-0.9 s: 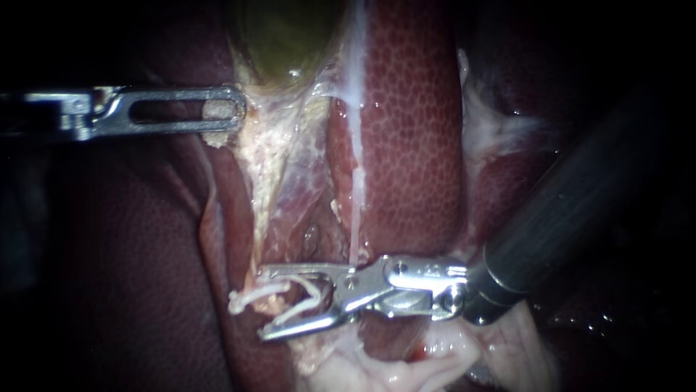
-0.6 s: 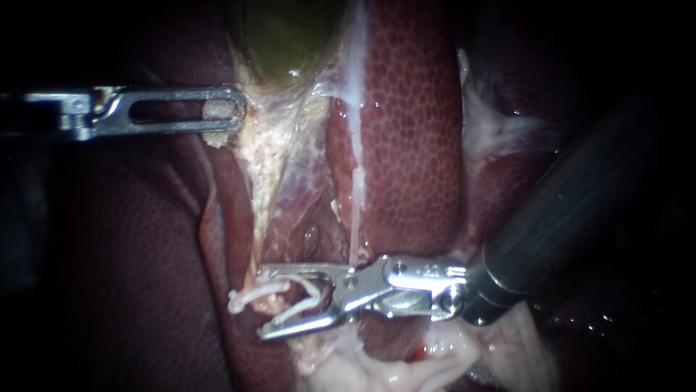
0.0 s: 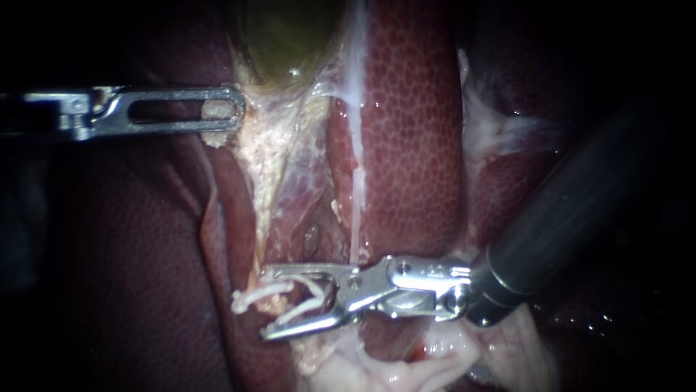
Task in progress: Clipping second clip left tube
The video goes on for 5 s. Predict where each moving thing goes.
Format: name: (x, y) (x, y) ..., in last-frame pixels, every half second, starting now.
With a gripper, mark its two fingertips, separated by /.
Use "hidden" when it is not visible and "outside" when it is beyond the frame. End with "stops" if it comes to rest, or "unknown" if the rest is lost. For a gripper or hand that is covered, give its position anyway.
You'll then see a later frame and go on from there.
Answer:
white surgical clip: (295, 298) (314, 287) (319, 279) (308, 277) (301, 276) (301, 274) (308, 265) (301, 269) (287, 283) (275, 297) (271, 302)
white locked surgical clip: (263, 293) (281, 291) (286, 290) (278, 288) (273, 287) (273, 285) (280, 285) (279, 287) (274, 291) (271, 296) (271, 298)
cream-colored tissue tube: (261, 237) (273, 235) (277, 234) (271, 233) (266, 232) (266, 231) (273, 230) (273, 232) (270, 235) stops
right gripper: (263, 270)/(262, 335) (280, 261)/(283, 323) (285, 253)/(289, 316) (275, 251)/(277, 314) (269, 249)/(270, 312) (271, 247)/(270, 310) (279, 240)/(275, 302) (270, 245)/(269, 308) (254, 260)/(255, 322) (239, 273)/(244, 335) (234, 279)/(241, 338)

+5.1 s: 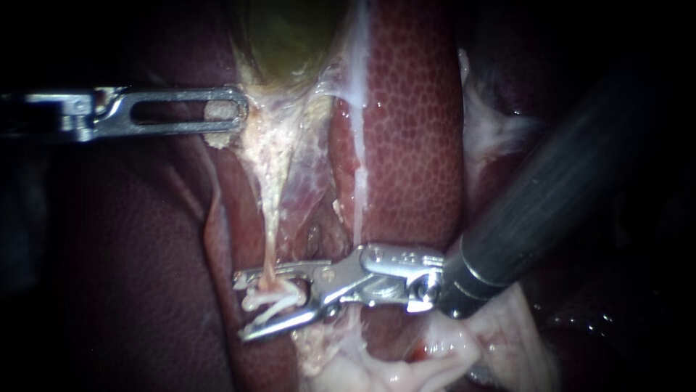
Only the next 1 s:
right gripper: (234, 279)/(241, 338) (236, 278)/(240, 326) (232, 290)/(233, 305)

